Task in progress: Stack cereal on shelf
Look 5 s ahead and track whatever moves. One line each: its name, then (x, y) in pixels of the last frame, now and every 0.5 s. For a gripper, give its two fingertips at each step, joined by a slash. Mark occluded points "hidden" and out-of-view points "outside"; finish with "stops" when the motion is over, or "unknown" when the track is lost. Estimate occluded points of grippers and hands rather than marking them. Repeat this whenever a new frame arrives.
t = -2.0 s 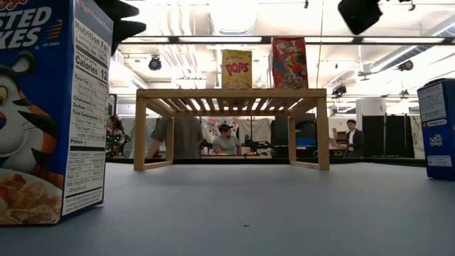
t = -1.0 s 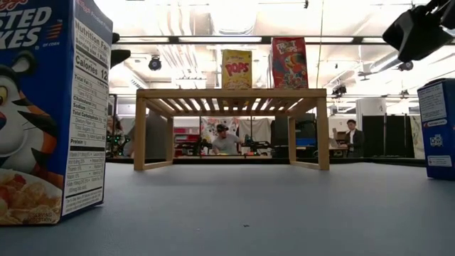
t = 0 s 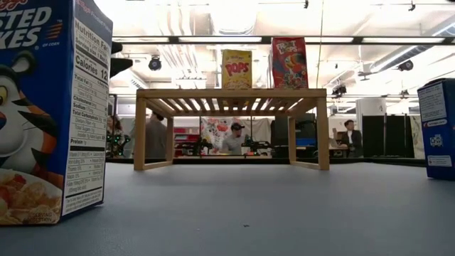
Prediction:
robot's left gripper: (151, 51)/(144, 38) (146, 40)/(138, 27) outside (131, 14)/outside (122, 59)/(130, 51) (124, 58)/(131, 51) (137, 42)/(138, 32) stops

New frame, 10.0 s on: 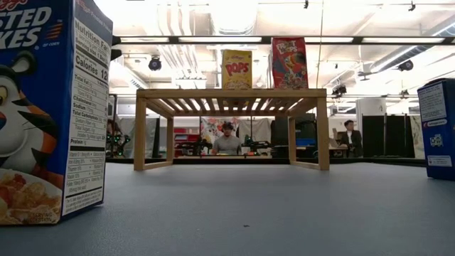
yellow Corn Pops box: hidden (448, 20) (388, 26) (319, 30) (281, 22) (261, 31) (242, 31) (210, 10) (198, 10) (201, 14) (234, 11)
robot's right gripper: outside outside outside (330, 1)/(319, 10) outside/(283, 3) (278, 19)/(274, 21) (254, 17)/(256, 20) outside outside outside outside

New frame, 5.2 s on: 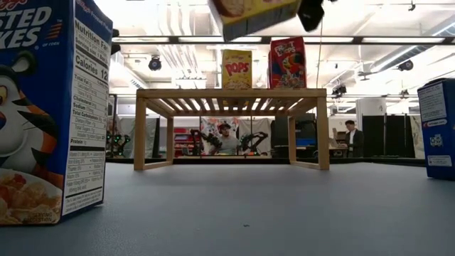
yellow Corn Pops box: (255, 9) (264, 43) (263, 46) (262, 50) (262, 51) (262, 52) (262, 53) (245, 58) (237, 35) (231, 33) (242, 50)
robot's left gripper: (138, 38)/(138, 26) (160, 26)/(157, 14) (220, 18)/(220, 6) (254, 24)/(256, 2) (264, 36)/(267, 20) (265, 34)/(267, 25) (264, 34)/(266, 27) (249, 41)/(250, 36) (243, 6)/(245, 0) (230, 21)/(232, 15) (239, 38)/(241, 34)
robot's right gripper: outside/(277, 3) (289, 29)/(286, 38) (288, 29)/(285, 37) (286, 38)/(284, 44) (287, 41)/(284, 47) (287, 41)/(284, 47) (287, 40)/(285, 47) (303, 26)/(294, 41) (327, 12)/(315, 31) (334, 0)/(316, 18) (335, 2)/(317, 19)

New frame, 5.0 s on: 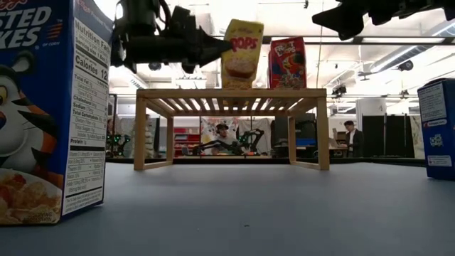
yellow Corn Pops box: (242, 50) (244, 59) stops
robot's left gripper: (239, 38)/(241, 34) (240, 48)/(243, 44) (240, 55)/(243, 50) (235, 63)/(239, 55) (197, 35)/(197, 23) (178, 25)/(176, 12) (185, 36)/(183, 23) (195, 41)/(194, 28) (195, 27)/(194, 15) stops
robot's right gripper: (335, 2)/(317, 19) (335, 4)/(317, 21) (336, 5)/(317, 22) (336, 7)/(318, 24) (335, 11)/(317, 27) (327, 38)/(315, 53) (356, 52)/(341, 68) (408, 43)/(387, 62) (451, 62)/(424, 77) outside/(429, 85) outside/(430, 87)

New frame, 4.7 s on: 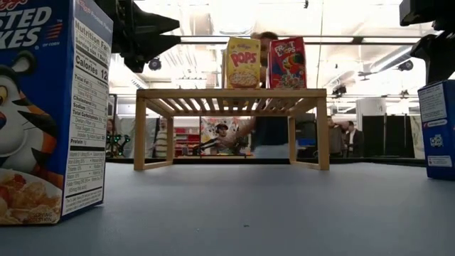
robot's right gripper: outside/(430, 86) outside/(432, 92) outside/(428, 82) outside/(431, 94) outside/(432, 89) outside/(433, 109) outside/(426, 108) (451, 98)/(423, 107) (447, 99)/(425, 106) (441, 88)/(424, 96) (446, 86)/(428, 95)

